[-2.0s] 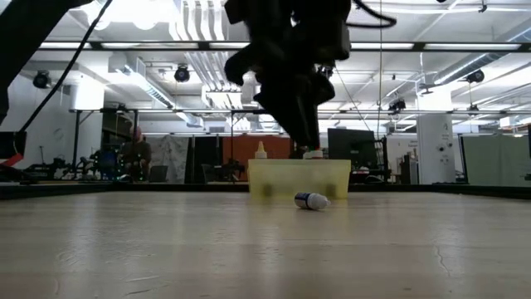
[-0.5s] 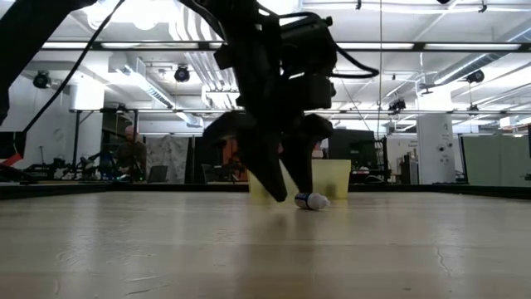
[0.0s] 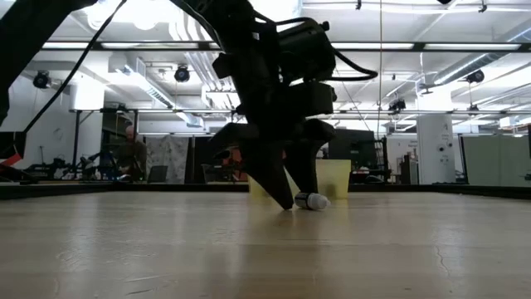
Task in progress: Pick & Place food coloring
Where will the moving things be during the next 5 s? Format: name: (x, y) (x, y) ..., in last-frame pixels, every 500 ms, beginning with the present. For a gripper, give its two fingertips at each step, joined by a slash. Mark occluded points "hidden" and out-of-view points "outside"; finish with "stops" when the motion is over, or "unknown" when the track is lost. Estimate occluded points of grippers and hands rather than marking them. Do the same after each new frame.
small food coloring bottle with blue label: (312, 201) (314, 201) (316, 201) (334, 173) (355, 66) hidden hidden hidden hidden hidden hidden
robot's left gripper: (309, 201)/(289, 208) (305, 202)/(292, 206) (304, 201)/(298, 203) (322, 176)/(318, 177) (343, 75)/(341, 75) (332, 12)/(333, 10) outside outside outside outside outside

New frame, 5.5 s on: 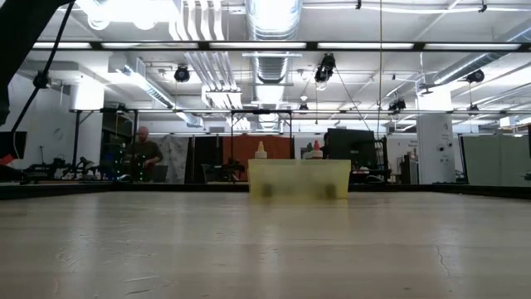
small food coloring bottle with blue label: hidden hidden hidden hidden (340, 9) (326, 50) (309, 96) (300, 123) (302, 143) (301, 157) (298, 163)
robot's left gripper: outside outside outside (309, 23)/(314, 4) (301, 21)/(306, 1) (269, 24)/(275, 6) (263, 30)/(269, 13) (254, 28)/(260, 12) (234, 36)/(239, 21) stops
robot's right gripper: outside outside outside outside outside (327, 46)/(328, 49) (311, 96)/(312, 98) (296, 119)/(298, 121) (300, 148)/(301, 149) (300, 165)/(301, 166) (294, 168)/(296, 169)

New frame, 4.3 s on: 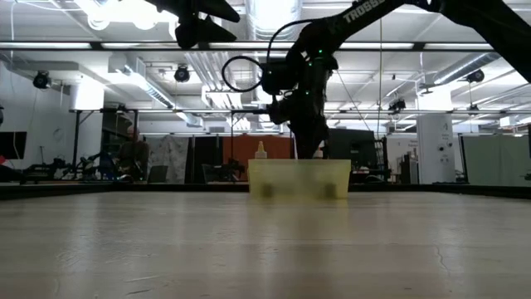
small food coloring bottle with blue label: (304, 154) (298, 160) (298, 167) (298, 174) (298, 180) (296, 184) stops
robot's left gripper: (235, 38)/(240, 22) (235, 37)/(240, 22) (235, 38)/(240, 22) (235, 37)/(240, 22) (235, 37)/(240, 22) (235, 37)/(240, 22) (235, 37)/(240, 22) (237, 31)/(239, 22) (238, 17)/(238, 17) (232, 30)/(232, 30) (226, 11)/(226, 11)
robot's right gripper: (302, 163)/(303, 164) (295, 166)/(297, 166) (293, 173)/(295, 173) (297, 181)/(298, 182) (295, 181)/(298, 182) (293, 178)/(298, 180) (289, 146)/(293, 149) (302, 89)/(303, 91) (322, 48)/(322, 48) (357, 38)/(357, 38) (370, 16)/(370, 16)

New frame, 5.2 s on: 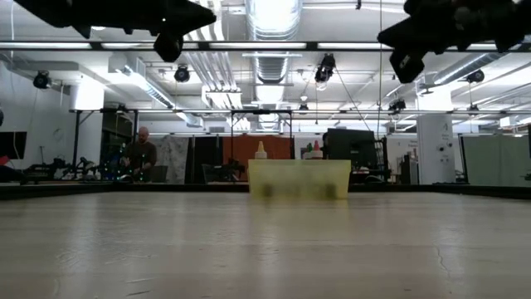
robot's left gripper: (216, 15)/(216, 15) (198, 24)/(198, 24) (186, 28)/(186, 28) (171, 49)/(171, 49) (157, 53)/(157, 53) (154, 71)/(153, 71) (152, 77)/(152, 77) (149, 75)/(149, 75) (146, 80)/(146, 80) (145, 85)/(145, 85) (145, 85)/(145, 85)
robot's right gripper: (378, 36)/(378, 36) (398, 35)/(398, 35) (406, 50)/(406, 50) (409, 60)/(409, 60) (411, 61)/(411, 61) (412, 68)/(412, 68) (412, 72)/(412, 72) (420, 63)/(420, 63) stops

